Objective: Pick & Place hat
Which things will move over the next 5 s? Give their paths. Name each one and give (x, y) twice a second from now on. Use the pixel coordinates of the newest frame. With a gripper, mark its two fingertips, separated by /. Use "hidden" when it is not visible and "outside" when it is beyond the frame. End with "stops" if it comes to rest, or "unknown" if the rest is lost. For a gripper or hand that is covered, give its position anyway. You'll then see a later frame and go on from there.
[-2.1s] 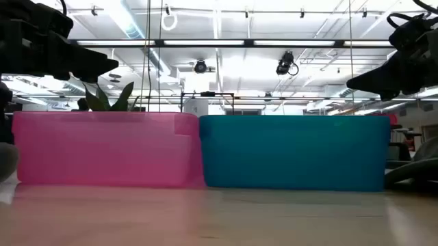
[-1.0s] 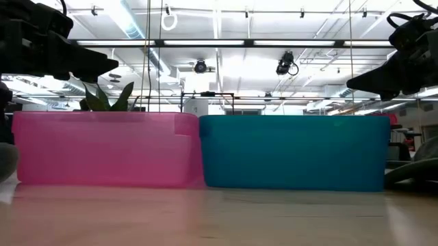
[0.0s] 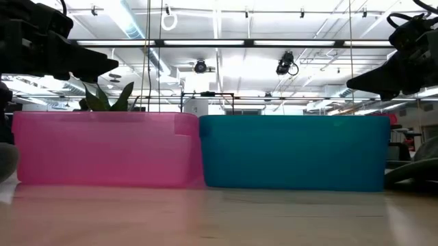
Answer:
robot's right gripper: (348, 82)/(347, 83) (348, 82)/(347, 83) (348, 82)/(347, 83) (350, 25)/(349, 26) outside outside outside outside outside outside outside

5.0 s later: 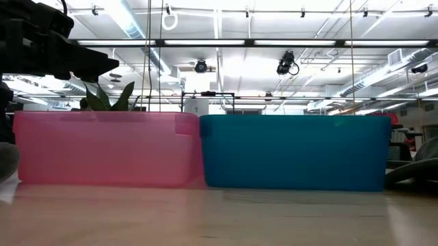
robot's right gripper: outside outside outside outside outside outside outside (437, 32)/outside outside outside outside

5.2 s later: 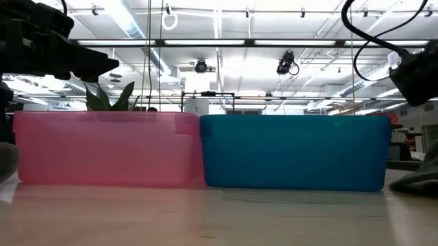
dark grey cap: (428, 172) (428, 122) (391, 42) (303, 56) (290, 79) (277, 103) (277, 128) (283, 150) (284, 151) (291, 154) (296, 154)
teal plastic bin: (295, 152) (295, 152) (294, 152) (294, 152) (294, 152) (294, 152) (294, 152) (295, 152) (296, 152) (303, 153) (309, 153)
robot's right gripper: outside outside (408, 18)/(408, 18) (309, 43)/(309, 43) (293, 85)/(293, 85) (292, 105)/(292, 105) (295, 104)/(291, 107) (304, 100)/(294, 110) (224, 79)/(221, 88) (240, 138)/(237, 142) (231, 94)/(231, 99)

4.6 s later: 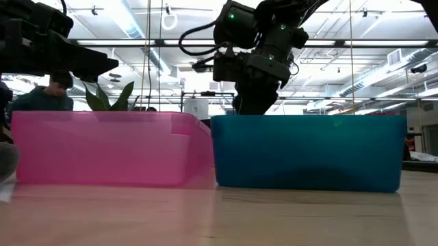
dark grey cap: hidden hidden hidden hidden hidden hidden hidden hidden (293, 99) (285, 89) (285, 93)
robot's right gripper: (235, 136)/(232, 139) (237, 84)/(239, 90) (263, 84)/(270, 89) (277, 95)/(288, 99) (290, 133)/(302, 136) (288, 147)/(300, 151) (287, 155)/(291, 156) (281, 136)/(281, 136) (281, 92)/(281, 92) (278, 78)/(278, 78) (287, 60)/(287, 60)

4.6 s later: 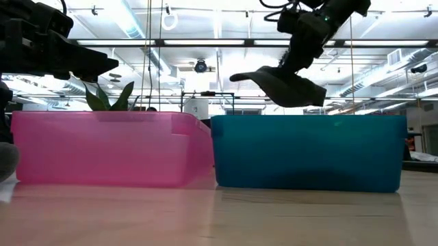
dark grey cap: (296, 154) (296, 154) (296, 154) (296, 154) (312, 161) (315, 163) (315, 163) (315, 163) (325, 163) (332, 163) (332, 163)
dark grey cap: (283, 86) (285, 95) (287, 104) (289, 113) (298, 137) (300, 141) (300, 141) (300, 141) (315, 142) (324, 142) (324, 142)
teal plastic bin: (309, 153) (309, 153) (309, 153) (309, 153) (319, 153) (321, 153) (321, 153) (321, 153) (328, 153) (333, 153) (333, 153)
robot's right gripper: (278, 76)/(278, 76) (292, 57)/(292, 57) (304, 63)/(304, 63) (317, 104)/(317, 104) (324, 133)/(324, 133) (327, 132)/(320, 134) (312, 89)/(295, 100) (248, 69)/(239, 78) (244, 124)/(236, 129) (243, 109)/(234, 115) (219, 81)/(217, 84)

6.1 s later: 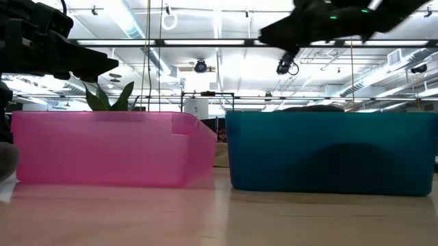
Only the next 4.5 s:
robot's left gripper: (119, 63)/(109, 58) (119, 63)/(109, 58) (119, 63)/(109, 58) (119, 63)/(109, 58) (118, 62)/(109, 58) (118, 63)/(108, 56) (112, 29)/(99, 22) (111, 15)/(94, 6) (84, 12)/outside outside
robot's right gripper: (261, 31)/(259, 37) (308, 21)/(307, 23) (325, 38)/(325, 39) (336, 41)/(336, 42) (346, 73)/(345, 74) stops

